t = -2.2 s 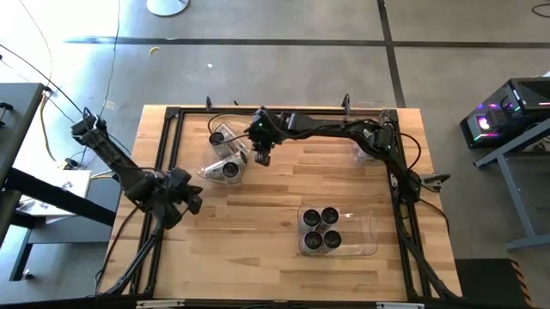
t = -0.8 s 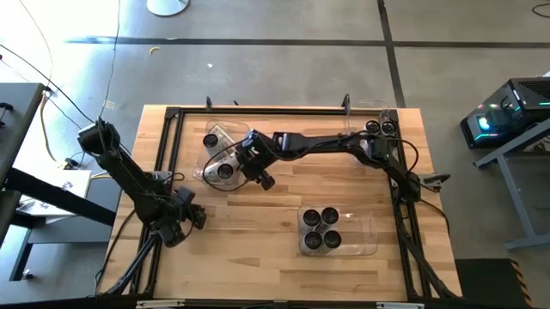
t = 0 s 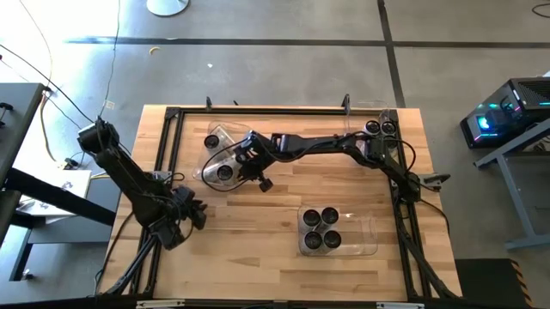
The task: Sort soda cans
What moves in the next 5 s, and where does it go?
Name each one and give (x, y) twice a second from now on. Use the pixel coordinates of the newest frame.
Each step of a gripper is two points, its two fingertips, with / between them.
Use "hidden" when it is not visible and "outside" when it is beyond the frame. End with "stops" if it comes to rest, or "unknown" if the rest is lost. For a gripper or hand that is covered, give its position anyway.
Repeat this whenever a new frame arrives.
clear plastic bin: (222, 155) (240, 154) (247, 156) (254, 158) (255, 159) (254, 160) (254, 160) (259, 161) stops
silver soda can with dark top: (216, 149) (240, 146) (246, 148) (252, 150) (254, 150) (254, 150) (254, 150) (257, 153) stops
silver soda can with dark top: (227, 175) (241, 175) (246, 177) (252, 180) (253, 180) (253, 180) (253, 180) (262, 182) stops
silver soda can with dark top: (221, 167) (235, 168) (242, 170) (249, 171) (251, 172) stops
silver soda can with printed label: (227, 142) (251, 142) hidden hidden (267, 148) (267, 148) (267, 148) (269, 149) stops
robot's left gripper: (203, 202)/(207, 205) (199, 197)/(203, 200) (200, 196)/(204, 200) (201, 193)/(206, 196) (200, 177)/(205, 179) (217, 180)/(219, 181) (207, 161)/(207, 161) (229, 175)/(229, 175) (230, 182)/(230, 182) (232, 180)/(232, 180) (237, 181)/(237, 181)
robot's right gripper: (240, 181)/(239, 180) (254, 183)/(253, 183) (265, 191)/(264, 190) (273, 181)/(268, 175) (286, 167)/(284, 164) (281, 168)/(280, 167) (273, 167)/(273, 167) (279, 167)/(279, 167) (282, 166)/(282, 166) (279, 169)/(279, 169) (264, 166)/(264, 166)

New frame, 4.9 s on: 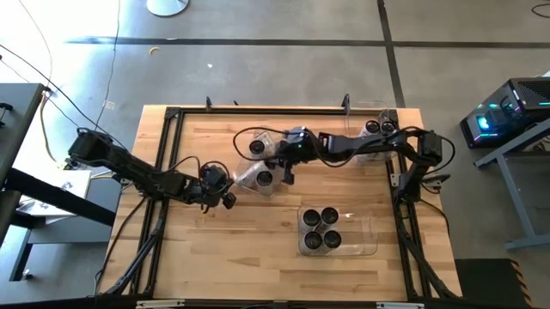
clear plastic bin: (261, 162) (262, 163) (263, 164) (263, 164) (264, 164) (265, 164) (263, 165) (262, 170) (263, 173) (260, 176) (254, 180)
silver soda can with dark top: (259, 154) (259, 155) (260, 156) (260, 157) (260, 157) (260, 156) (259, 157) (259, 162) (259, 165) (256, 168) (250, 170)
silver soda can with dark top: (265, 182) (267, 183) (269, 183) (270, 184) (270, 184) (271, 185) (268, 188) (266, 192) (267, 196) (263, 199) (253, 203)
silver soda can with dark top: (255, 173) (257, 173) (258, 174) (259, 174) (261, 175) (262, 175) (260, 178) (257, 180) (255, 184) (251, 188) (247, 190)
silver soda can with printed label: (272, 150) (272, 151) (272, 152) (273, 152) (273, 152) (274, 153) (272, 154) (272, 158) (272, 160) (269, 163) (264, 166)
robot's left gripper: (236, 180)/(236, 180) (239, 182)/(239, 182) (238, 174)/(238, 174) (247, 172)/(247, 172) (246, 172)/(246, 172) (228, 179)/(228, 179) (233, 179)/(233, 179) (238, 180)/(238, 180) (240, 180)/(240, 180) (248, 176)/(248, 176) (246, 173)/(246, 173)
robot's right gripper: (267, 166)/(267, 166) (260, 168)/(260, 168) (260, 168)/(260, 168) (259, 171)/(259, 171) (259, 163)/(259, 163) (285, 154)/(285, 154) (284, 167)/(284, 167) (272, 171)/(272, 171) (260, 182)/(260, 182) (251, 184)/(251, 184) (252, 182)/(252, 182)

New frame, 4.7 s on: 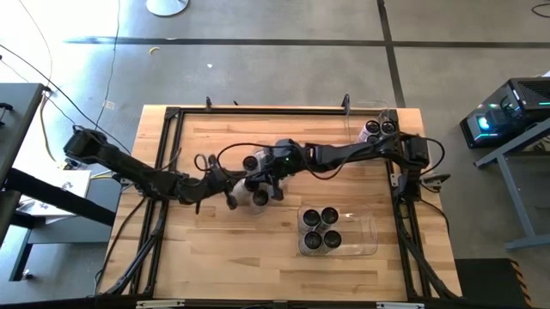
silver soda can with dark top: (260, 200) (247, 205) stops
robot's left gripper: (247, 172)/(247, 172) (243, 176)/(243, 176) (217, 185)/(217, 185) (215, 193)/(215, 193) (219, 188)/(219, 188) (225, 192)/(225, 192) (228, 186)/(230, 192) (240, 173)/(247, 191) (247, 170)/(255, 188) stops
robot's right gripper: (252, 182)/(252, 182) (253, 182)/(253, 182) (272, 189)/(270, 182) (266, 196)/(262, 180) (262, 198)/(259, 182) (263, 193)/(261, 180) (266, 184)/(264, 170) (265, 185)/(263, 172) (261, 187)/(258, 173) (261, 187)/(258, 174) (255, 189)/(252, 175)

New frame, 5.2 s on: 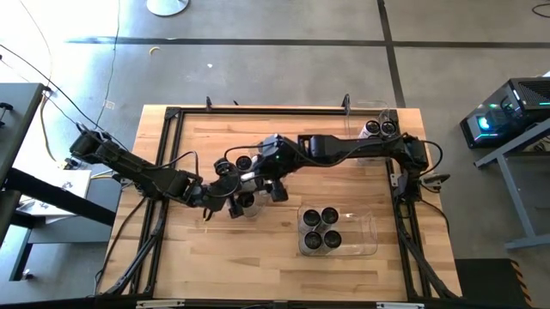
silver soda can with dark top: (244, 184) (229, 182) (215, 179) (226, 184) (234, 185) (235, 181) (234, 181) (235, 177) (235, 177) (231, 180) (227, 183)
robot's left gripper: (249, 173)/(255, 190) (244, 173)/(250, 187) (219, 169)/(229, 180) (229, 181)/(236, 196) (240, 172)/(247, 188) (242, 169)/(249, 185) (242, 169)/(249, 185) (230, 164)/(239, 185) (236, 163)/(245, 182) (239, 168)/(245, 182) (228, 173)/(236, 185)
robot's right gripper: (255, 190)/(251, 175) (254, 186)/(251, 167) (261, 166)/(259, 147) (256, 183)/(250, 164) (245, 192)/(238, 169) (244, 191)/(239, 173) (244, 190)/(239, 173) (243, 181)/(241, 165) (236, 182)/(234, 166) (236, 182)/(234, 166) (250, 171)/(247, 152)

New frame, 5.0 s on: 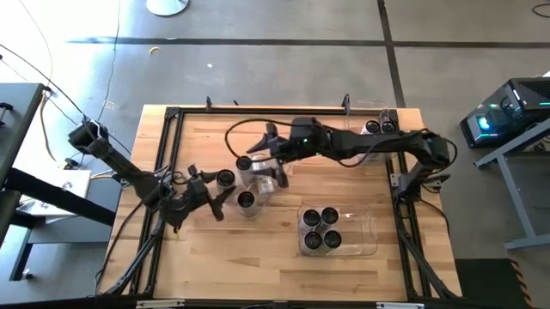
clear plastic bin: (249, 180) (249, 180) (249, 180) (249, 180) (249, 180) (249, 180) (249, 180) (249, 180) (253, 181) (261, 182) (266, 182)
silver soda can with dark top: (247, 170) (247, 170) (247, 170) (247, 170) (247, 170) (247, 170) (247, 170) (247, 170) (249, 172) (254, 175) (255, 177)
silver soda can with dark top: (247, 203) (247, 203) (247, 203) (247, 203) (247, 203) (247, 203) (247, 203) (247, 203) (253, 204) (264, 205) (270, 205)
silver soda can with dark top: (227, 183) (226, 183) (229, 184) (227, 184) (229, 187) (233, 189) (235, 191) (235, 191) (240, 193) (249, 198) (253, 199)
silver soda can with printed label: (263, 175) (263, 175) (263, 175) (263, 175) (263, 175) (263, 175) (263, 175) (263, 175) (266, 175) (271, 175) (274, 175)
robot's left gripper: (228, 173)/(236, 185) (225, 170)/(234, 183) (229, 173)/(236, 185) (227, 173)/(235, 187) (229, 174)/(237, 187) (236, 177)/(241, 191) (238, 178)/(243, 193) (227, 172)/(234, 187) (204, 175)/(214, 185) (228, 191)/(234, 201) (230, 194)/(236, 204)
robot's right gripper: (250, 171)/(247, 152) (258, 170)/(256, 151) (258, 171)/(256, 152) (258, 171)/(256, 152) (259, 172)/(257, 153) (260, 172)/(258, 154) (263, 172)/(261, 155) (260, 177)/(262, 162) (259, 177)/(266, 163) (271, 180)/(276, 166) (269, 182)/(274, 167)

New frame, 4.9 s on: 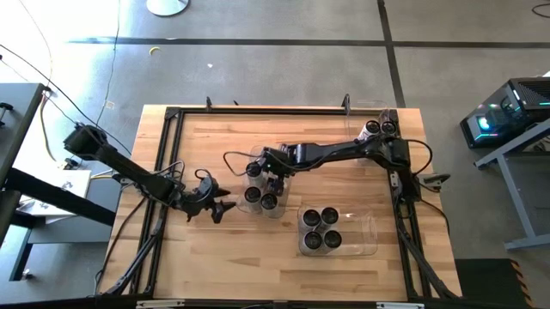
silver soda can with dark top: (255, 177) (255, 177) (258, 179) (260, 176) (262, 176) (266, 178) (265, 178) (264, 179) (266, 182) stops
robot's right gripper: (269, 181)/(274, 167) (270, 180)/(276, 165) (271, 181)/(277, 165) (274, 179)/(282, 165) (275, 180)/(283, 166) (282, 173)/(288, 157) (276, 173)/(274, 155) (262, 183)/(258, 166) (262, 184)/(259, 171) (260, 188)/(257, 169) (279, 159)/(283, 139)

